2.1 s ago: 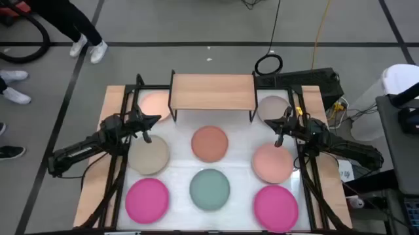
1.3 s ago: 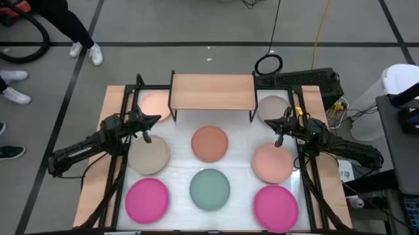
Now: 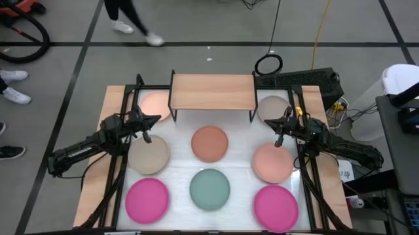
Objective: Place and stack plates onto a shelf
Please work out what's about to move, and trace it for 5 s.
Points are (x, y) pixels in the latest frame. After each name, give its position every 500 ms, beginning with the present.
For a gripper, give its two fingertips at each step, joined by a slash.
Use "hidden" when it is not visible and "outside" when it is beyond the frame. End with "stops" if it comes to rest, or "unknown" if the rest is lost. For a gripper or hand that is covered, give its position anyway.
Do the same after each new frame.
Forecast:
grey plate: (274, 111) (274, 111) (274, 111) (274, 111) (274, 111) (274, 111) (274, 111) (274, 111) (270, 105) (260, 90) (250, 75)
robot's right gripper: (265, 121)/(265, 121) (265, 121)/(265, 121) (266, 119)/(266, 119) (268, 116)/(268, 116) (271, 109)/(271, 109) (265, 115)/(266, 114) (266, 126)/(269, 120) (266, 125)/(269, 120) (267, 125)/(267, 125) (268, 112)/(268, 112) (257, 83)/(257, 83)

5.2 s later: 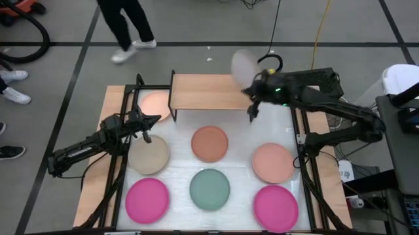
grey plate: (246, 69) (234, 87) (236, 90) stops
terracotta plate: (209, 144) (209, 144) (209, 144) (209, 144) (209, 144) (209, 144) (209, 144) (209, 144) (209, 144) (215, 120) (221, 96)
robot's left gripper: (162, 117)/(162, 117) (162, 117)/(162, 117) (162, 117)/(162, 117) (162, 117)/(162, 117) (160, 114)/(160, 114) (153, 110)/(153, 110) (187, 131)/(187, 131) (195, 157)/(193, 160) (198, 153)/(194, 158) (199, 153)/(198, 153) (213, 113)/(213, 113)
robot's right gripper: (240, 91)/(240, 91) (231, 106)/(231, 106) (230, 105)/(231, 103) (224, 111)/(225, 107) (224, 139)/(224, 135) (229, 145)/(229, 141) (235, 142)/(234, 138) (239, 143)/(239, 138) (239, 143)/(239, 138) (239, 143)/(239, 139) (248, 149)/(247, 145)

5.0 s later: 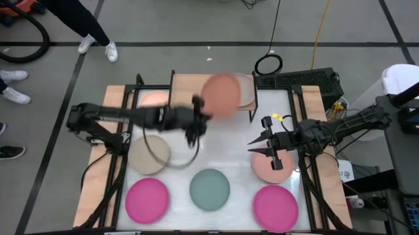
terracotta plate: (221, 96) (244, 80) (238, 86) (232, 86) (229, 84) stops
teal plate: (209, 189) (209, 189) (209, 189) (209, 189) (209, 189) (209, 189) (209, 189) (209, 189) (210, 189) (211, 189) (216, 154)
robot's left gripper: (213, 113)/(213, 113) (232, 99)/(232, 99) (227, 104)/(227, 105) (225, 100)/(224, 102) (221, 89)/(220, 96) (202, 108)/(202, 114) (191, 127)/(191, 132) (191, 134)/(191, 139) stops
robot's right gripper: (248, 149)/(247, 145) (248, 151)/(247, 146) (250, 151)/(249, 146) (250, 151)/(249, 146) (250, 151)/(249, 146) (239, 153)/(238, 149) (228, 173)/(226, 170) (233, 192)/(228, 185) (233, 196)/(228, 189) (230, 192)/(227, 188) (227, 190)/(227, 190)

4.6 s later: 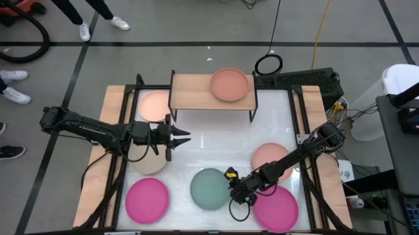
teal plate: (211, 189) (217, 146) (223, 103) (227, 78) (228, 81) stops
robot's left gripper: (191, 134)/(191, 139) (191, 134)/(191, 139) (191, 133)/(191, 138) (191, 131)/(192, 136) (191, 132)/(192, 137) (191, 129)/(191, 134) (173, 117)/(175, 121) (154, 117)/(157, 120) (156, 119)/(161, 125) (157, 119)/(161, 125) (157, 123)/(157, 123)
robot's right gripper: (230, 191)/(228, 189) (225, 187)/(225, 186) (220, 133)/(220, 133) (223, 94)/(223, 94) (223, 97)/(223, 96) (223, 98)/(224, 94) (231, 113)/(231, 108) (230, 123)/(230, 118) (229, 124)/(229, 119) (230, 125)/(229, 120) (228, 127)/(228, 123)

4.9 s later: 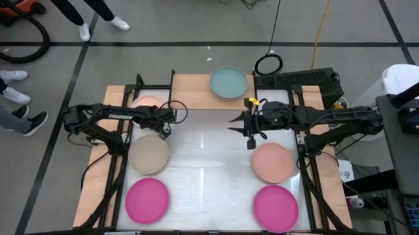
light peach plate: (147, 110) (167, 92) (187, 73) (211, 74) (231, 79) stops
robot's left gripper: (159, 124)/(159, 124) (159, 108)/(159, 108) (189, 89)/(189, 89) (221, 98)/(221, 98) (226, 95)/(226, 97) (226, 94)/(226, 98) (207, 86)/(208, 91) (196, 110)/(197, 114) (192, 124)/(193, 128) stops
robot's right gripper: (228, 127)/(228, 123) (228, 127)/(228, 122) (234, 118)/(235, 113) (252, 111)/(253, 105) (251, 114)/(251, 109) (250, 115)/(250, 110) (249, 123)/(249, 118) (249, 143)/(249, 139) (254, 163)/(255, 160) (254, 170)/(257, 165) (251, 172)/(254, 166)

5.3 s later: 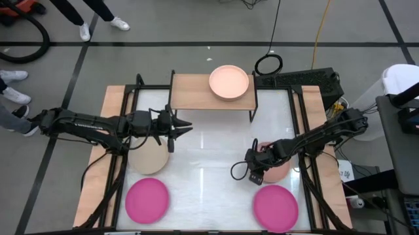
salmon pink plate: (270, 162) (265, 155) (234, 144) (199, 117) (187, 101) (190, 97) (193, 93) stops
robot's left gripper: (193, 124)/(193, 128) (193, 124)/(193, 128) (187, 119)/(187, 123) (169, 105)/(170, 109) (171, 108)/(172, 112) (171, 108)/(172, 112) (171, 108)/(172, 112) (171, 109)/(172, 112) (174, 122)/(175, 126) (166, 147)/(168, 150) (166, 152)/(168, 154)
robot's right gripper: (252, 173)/(255, 167) (253, 172)/(254, 169) (239, 168)/(239, 168) (206, 132)/(206, 132) (196, 114)/(196, 114) (201, 109)/(201, 109) (197, 110)/(197, 110) (198, 108)/(198, 105) (210, 119)/(209, 115) (224, 131)/(223, 127) (224, 131)/(224, 127)

